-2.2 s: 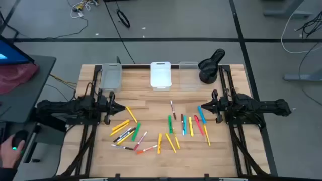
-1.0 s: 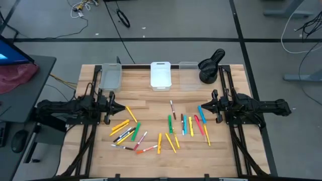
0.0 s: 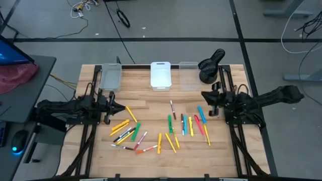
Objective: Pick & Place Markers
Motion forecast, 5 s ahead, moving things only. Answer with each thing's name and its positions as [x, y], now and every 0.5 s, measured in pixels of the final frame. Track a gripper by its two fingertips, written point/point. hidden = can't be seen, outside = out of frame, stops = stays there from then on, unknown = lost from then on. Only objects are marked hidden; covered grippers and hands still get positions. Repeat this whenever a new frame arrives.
white marker with brown cap: [173, 110] [173, 110] [173, 110] [173, 110] hidden [169, 103] [165, 86] [161, 74] [160, 76] [166, 78] [168, 78]
robot's right gripper: [201, 93]/[201, 92] [186, 95]/[186, 94] [169, 100]/[171, 98] [171, 109]/[175, 107] [171, 111]/[174, 109] [171, 106]/[171, 106] [159, 78]/[159, 78] [159, 78]/[159, 78] [158, 76]/[158, 76] [158, 74]/[159, 74] [151, 87]/[151, 86]

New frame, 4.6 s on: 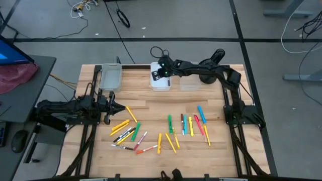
thin yellow marker: [131, 114] [131, 114] [131, 114] [131, 114] [131, 114] [132, 114] [132, 113] hidden [114, 76] stops
robot's left gripper: [125, 107]/[125, 109] [125, 107]/[125, 109] [125, 105]/[125, 106] [133, 110]/[133, 111] [131, 111]/[129, 116] [135, 111]/[132, 115] [132, 113]/[131, 114] [132, 108]/[133, 109] [118, 80]/[119, 80] [111, 78]/[113, 78] [114, 80]/[116, 80]
robot's right gripper: [157, 73]/[158, 73] [150, 95]/[151, 95] [166, 116]/[167, 115] [166, 114]/[167, 114] [166, 115]/[167, 114] [166, 118]/[166, 118] [165, 117]/[166, 116] stops

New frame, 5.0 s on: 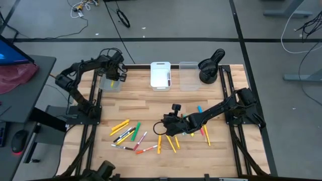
green marker: hidden hidden hidden [170, 124] [170, 124] [170, 124] [170, 122] [171, 109] [179, 80] [186, 74] [187, 74]
robot's left gripper: [114, 80]/[116, 80] [114, 80]/[117, 81] [113, 76]/[117, 77] [126, 86]/[129, 90] [139, 102]/[141, 107] [145, 106]/[146, 110] [145, 93]/[146, 96] [144, 84]/[145, 86] [145, 83]/[147, 85] [144, 74]/[146, 76] [142, 72]/[144, 74]
robot's right gripper: [164, 116]/[164, 115] [164, 116]/[164, 115] [163, 115]/[164, 114] [171, 117]/[171, 116] [178, 118]/[179, 117] [168, 120]/[172, 115] [166, 121]/[170, 118] [163, 108]/[164, 107] [180, 71]/[181, 71] [183, 72]/[184, 71] [185, 72]/[186, 71]

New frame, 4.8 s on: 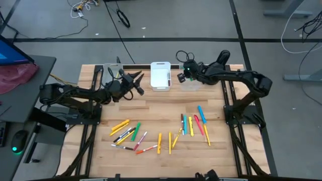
green marker: [188, 73] [185, 75] [182, 77] [181, 78] [179, 79] stops
white plastic bin: [160, 76] [160, 76] [160, 76] [160, 76] [160, 76] [160, 76] [154, 76] [146, 76] [142, 76] [140, 77] [140, 77]
robot's left gripper: [142, 72]/[144, 74] [144, 74]/[146, 76] [145, 78]/[147, 80] [149, 88]/[150, 91] [157, 88]/[159, 93] [154, 84]/[155, 89] [149, 88]/[149, 89] [139, 91]/[139, 91] [135, 90]/[135, 91] [136, 89]/[136, 92] [140, 83]/[142, 89]
robot's right gripper: [185, 70]/[186, 69] [184, 75]/[185, 74] [180, 75]/[183, 75] [174, 73]/[179, 70] [176, 104]/[177, 99] [176, 115]/[176, 110] [176, 115]/[176, 110] [175, 115]/[175, 109] [174, 114]/[175, 109] [174, 107]/[175, 101] [178, 92]/[179, 85]

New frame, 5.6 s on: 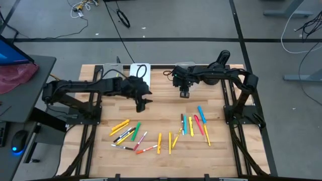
thin yellow marker: [119, 129] [119, 129] [119, 129] [119, 129] [119, 129] [119, 129] [119, 130] [118, 132] [118, 134] [118, 129] [119, 100]
clear plastic bin: [186, 76] [180, 76] [174, 76] [168, 76] stops
robot's left gripper: [152, 94]/[153, 101] [152, 95]/[153, 102] [152, 95]/[153, 102] [152, 97]/[153, 104] [147, 99]/[149, 106] [130, 122]/[132, 129] [107, 138]/[111, 143] [109, 132]/[112, 136] [112, 134]/[114, 136] [115, 135]/[116, 137] [109, 100]/[111, 101]
robot's right gripper: [181, 89]/[181, 86] [175, 87]/[176, 87] [164, 88]/[164, 88] [161, 87]/[161, 86] [158, 85]/[160, 80] [167, 120]/[166, 114] [169, 127]/[168, 122] stops

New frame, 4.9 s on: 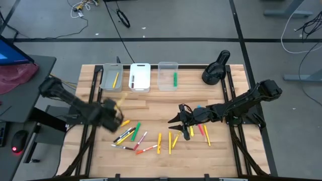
thin yellow marker: [119, 103] [116, 89] [114, 79] stops
robot's left gripper: [112, 108]/[114, 108] [111, 84]/[113, 84] [112, 80]/[113, 80] [117, 78]/[117, 78] [141, 98]/[141, 99] [148, 118]/[148, 118] [145, 136]/[145, 138] [144, 135]/[145, 141] [144, 137]/[145, 141] [146, 135]/[146, 136] [147, 109]/[147, 110]
robot's right gripper: [169, 128]/[168, 123] [168, 125]/[168, 120] [168, 125]/[168, 121] [168, 124]/[168, 119] [170, 123]/[170, 119] [172, 123]/[172, 116] [171, 123]/[170, 114] stops

